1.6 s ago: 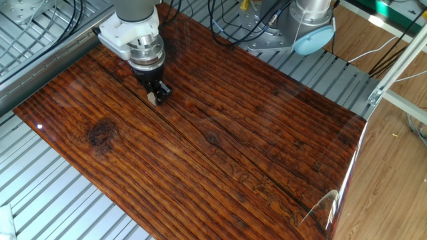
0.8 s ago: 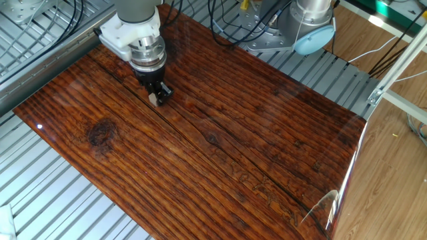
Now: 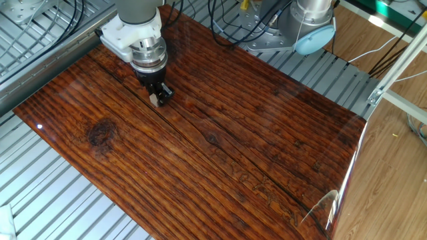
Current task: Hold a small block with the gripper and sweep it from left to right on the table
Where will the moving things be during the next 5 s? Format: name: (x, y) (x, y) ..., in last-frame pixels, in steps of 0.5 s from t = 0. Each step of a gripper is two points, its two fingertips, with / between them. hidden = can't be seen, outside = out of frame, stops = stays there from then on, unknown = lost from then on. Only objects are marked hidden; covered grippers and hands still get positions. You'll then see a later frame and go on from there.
small tan block: (155, 100) (155, 101) (156, 101) (158, 102) (159, 103) (160, 103) (161, 104) (162, 104) stops
black robot gripper: (157, 103)/(167, 96) (158, 103)/(168, 97) (159, 104)/(169, 97) (160, 105)/(170, 98) (161, 105)/(171, 99) (162, 106)/(172, 99) (163, 106)/(173, 100) (165, 107)/(175, 100) stops

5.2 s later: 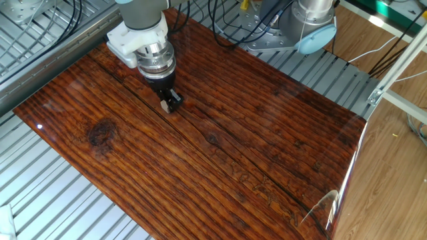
small tan block: (165, 106) (165, 107) (166, 107) (167, 108) (169, 110) (171, 111) (175, 114) (180, 118) (183, 120) stops
black robot gripper: (167, 109)/(177, 102) (168, 109)/(178, 103) (169, 110)/(179, 103) (170, 111)/(180, 104) (172, 112)/(182, 106) (174, 114)/(184, 107) (177, 117)/(187, 110) (183, 121)/(193, 114) (186, 123)/(196, 117) stops

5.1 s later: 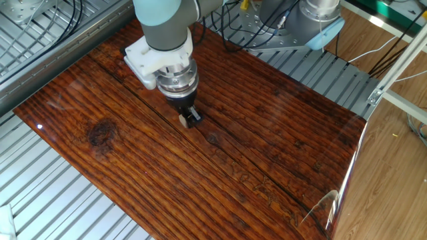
small tan block: (183, 121) (180, 121) (179, 119) (181, 116) (180, 113) stops
black robot gripper: (186, 123)/(197, 118) (182, 123)/(193, 117) (181, 121)/(194, 115) (184, 119)/(197, 111) (183, 115)/(195, 108) stops

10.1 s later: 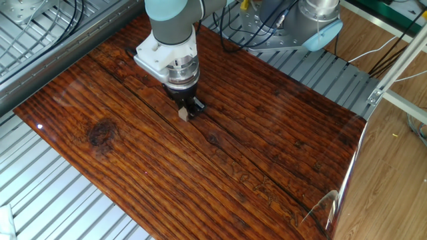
small tan block: (183, 114) (184, 115) (185, 115) (185, 116) (185, 116) (186, 117) (187, 118) (190, 120) (193, 122) (194, 123) (196, 126)
black robot gripper: (186, 117)/(199, 109) (187, 117)/(200, 110) (187, 118)/(200, 110) (188, 119)/(201, 111) (188, 119)/(202, 111) (189, 119)/(202, 112) (190, 120)/(203, 113) (192, 123)/(206, 115) (195, 125)/(209, 117) (197, 126)/(211, 119) (198, 128)/(212, 122)

